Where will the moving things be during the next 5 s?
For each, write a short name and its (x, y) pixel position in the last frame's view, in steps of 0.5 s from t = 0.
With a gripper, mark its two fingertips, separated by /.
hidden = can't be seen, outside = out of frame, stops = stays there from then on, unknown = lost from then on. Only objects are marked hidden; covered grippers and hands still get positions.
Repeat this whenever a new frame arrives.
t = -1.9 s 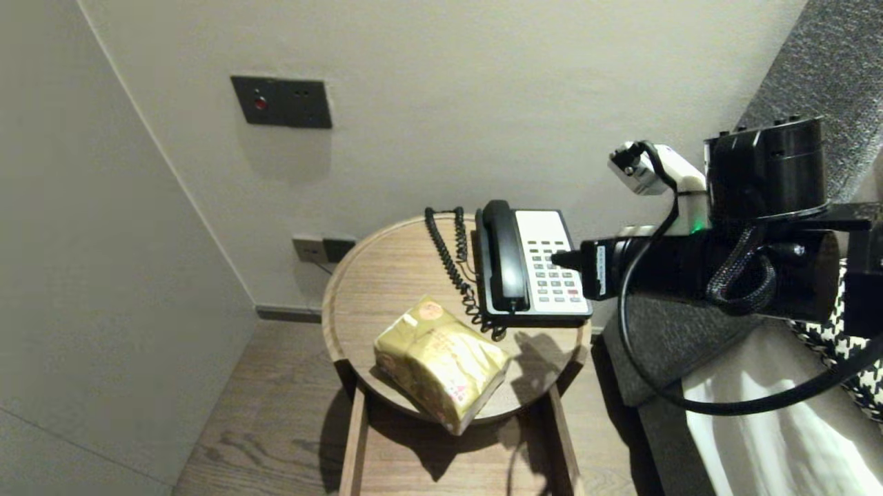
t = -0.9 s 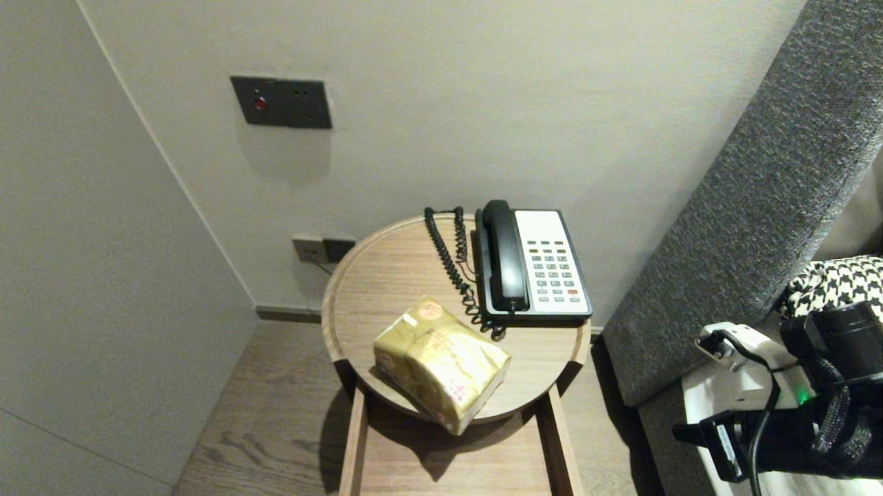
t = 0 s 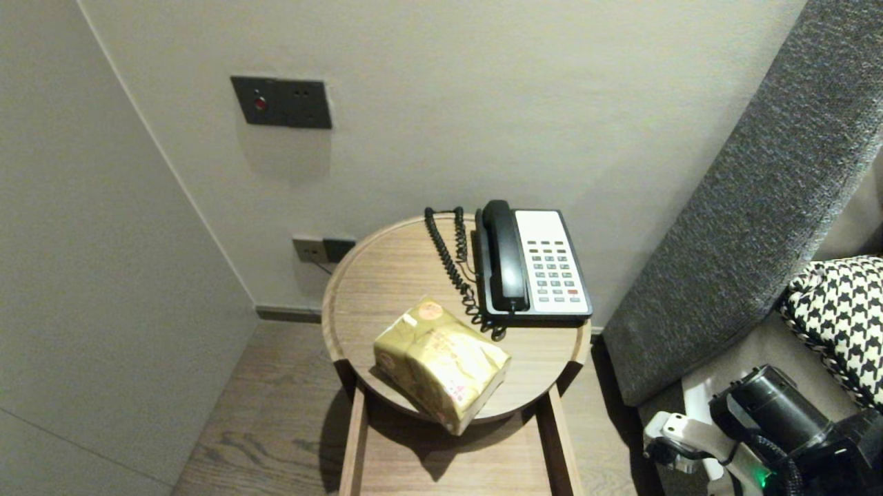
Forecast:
wooden nightstand drawer: (457, 485) (457, 485) (457, 483) (457, 466) (455, 427) (455, 410) (455, 389) (454, 370) stops
robot's right gripper: outside outside outside outside (567, 491)/(569, 489) (560, 465)/(562, 464) (551, 443)/(553, 442) (547, 422)/(549, 421) (546, 412)/(548, 411) (547, 409)/(549, 409) (569, 442)/(571, 441)

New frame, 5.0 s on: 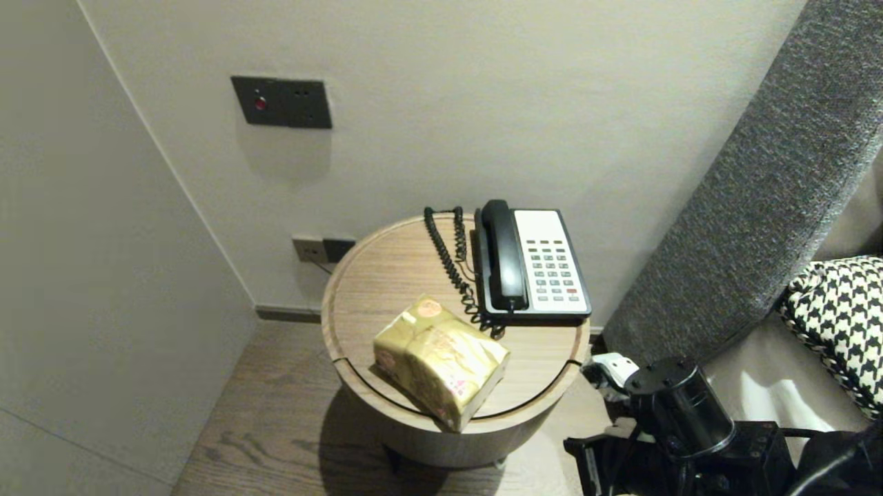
robot's right gripper: (569, 442)/(571, 441) (609, 448)/(611, 447) (656, 387)/(658, 387) (700, 328)/(702, 329) (785, 368)/(788, 369) outside outside outside outside outside outside

